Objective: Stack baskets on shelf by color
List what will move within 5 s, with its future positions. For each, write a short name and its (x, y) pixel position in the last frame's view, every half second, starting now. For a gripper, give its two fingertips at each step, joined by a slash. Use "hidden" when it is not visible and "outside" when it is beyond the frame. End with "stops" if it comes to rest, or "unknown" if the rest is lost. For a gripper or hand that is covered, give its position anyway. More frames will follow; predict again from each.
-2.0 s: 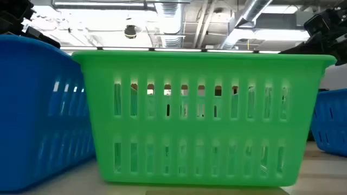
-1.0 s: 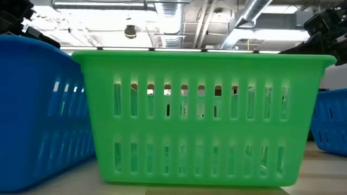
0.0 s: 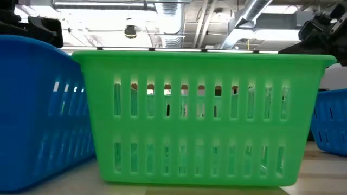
black slotted basket: (287, 118) (287, 118) (287, 118) (287, 118) (287, 118) (287, 118) (287, 117) (287, 117) (274, 104) (239, 73) (204, 42)
robot's left gripper: (50, 35)/(27, 34) (65, 6)/outside (77, 2)/outside (86, 17)/(82, 4) (94, 14)/(93, 1) (101, 21)/(101, 9) (96, 24)/(94, 11) (92, 33)/(90, 21) (93, 33)/(92, 22) (94, 33)/(94, 23) (100, 35)/(101, 26)
robot's right gripper: (276, 55)/(274, 58) (275, 50)/(273, 54) (270, 42)/(268, 45) (275, 22)/(270, 35) (287, 64)/(287, 70) (299, 104)/(297, 104) (296, 116)/(294, 116) (296, 129)/(296, 128) (287, 99)/(287, 99) (244, 28)/(244, 28) (201, 41)/(201, 41)

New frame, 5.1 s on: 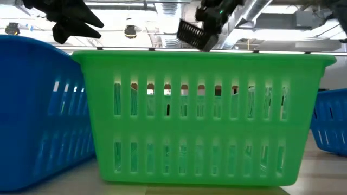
robot's right gripper: (196, 48)/(196, 48) (191, 67)/(191, 68) (191, 60)/(192, 64) (207, 55)/(209, 58) (217, 73)/(217, 73) (198, 80)/(198, 81) (207, 75)/(207, 75) (218, 81)/(218, 81) (224, 83)/(224, 83) (221, 81)/(221, 81) (211, 69)/(211, 70)

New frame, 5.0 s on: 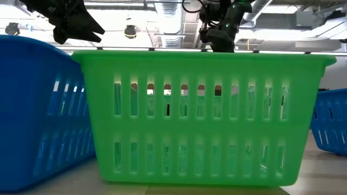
robot's right gripper: (211, 69)/(211, 70) (193, 35)/(191, 38) (170, 27)/(168, 34) (208, 62)/(209, 61) (195, 68)/(196, 68) (173, 59)/(174, 59) (180, 53)/(182, 53) (173, 76)/(175, 76) (155, 76)/(156, 76) (167, 63)/(168, 64) (154, 57)/(154, 63)

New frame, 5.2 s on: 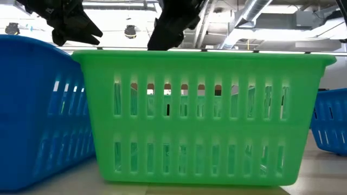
black slotted basket: hidden hidden hidden hidden hidden (146, 19) (146, 35) (146, 40) (144, 45) (142, 50) hidden
robot's right gripper: (149, 47)/(147, 57) (146, 67)/(144, 74) (153, 88)/(151, 91) (156, 112)/(154, 112) (147, 100)/(147, 100) (146, 3)/(147, 3) (144, 31)/(144, 31) (144, 35)/(144, 35) (142, 48)/(143, 48) stops

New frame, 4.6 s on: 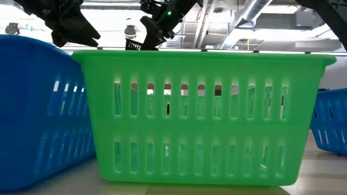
green slotted basket: (202, 117) (202, 117) (202, 117) (202, 117) (202, 117) (202, 117) (204, 117) (268, 118) (319, 119) (329, 120) (332, 120)
blue slotted basket: (22, 111) (22, 111) (22, 111) (22, 111) (22, 111) (22, 111) (26, 111) (66, 112) (114, 113) (138, 113) (144, 113)
robot's left gripper: (97, 44)/(98, 38) (97, 44)/(98, 38) (88, 50)/(86, 41) (76, 61)/(75, 54) (49, 68)/(47, 60) outside outside outside outside outside outside
robot's right gripper: (142, 49)/(143, 49) (141, 49)/(143, 49) (140, 12)/(144, 16) outside outside outside outside outside outside outside outside

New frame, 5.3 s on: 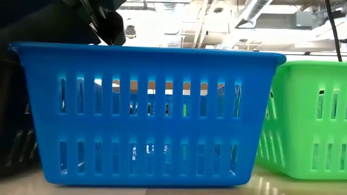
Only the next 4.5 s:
black slotted basket: (14, 114) (32, 69) (74, 30) (130, 23) (144, 46) (143, 54) (142, 55) hidden hidden hidden
robot's left gripper: outside outside outside outside (49, 1)/outside (54, 5)/outside (56, 4)/outside (56, 4)/outside (55, 4)/outside (53, 4)/outside
robot's right gripper: outside outside outside (127, 2)/(127, 2) (141, 36)/(141, 36) (146, 46)/(146, 45) (143, 47)/(144, 47) (141, 45)/(144, 44) (154, 11)/(156, 17) (187, 45)/(188, 49)

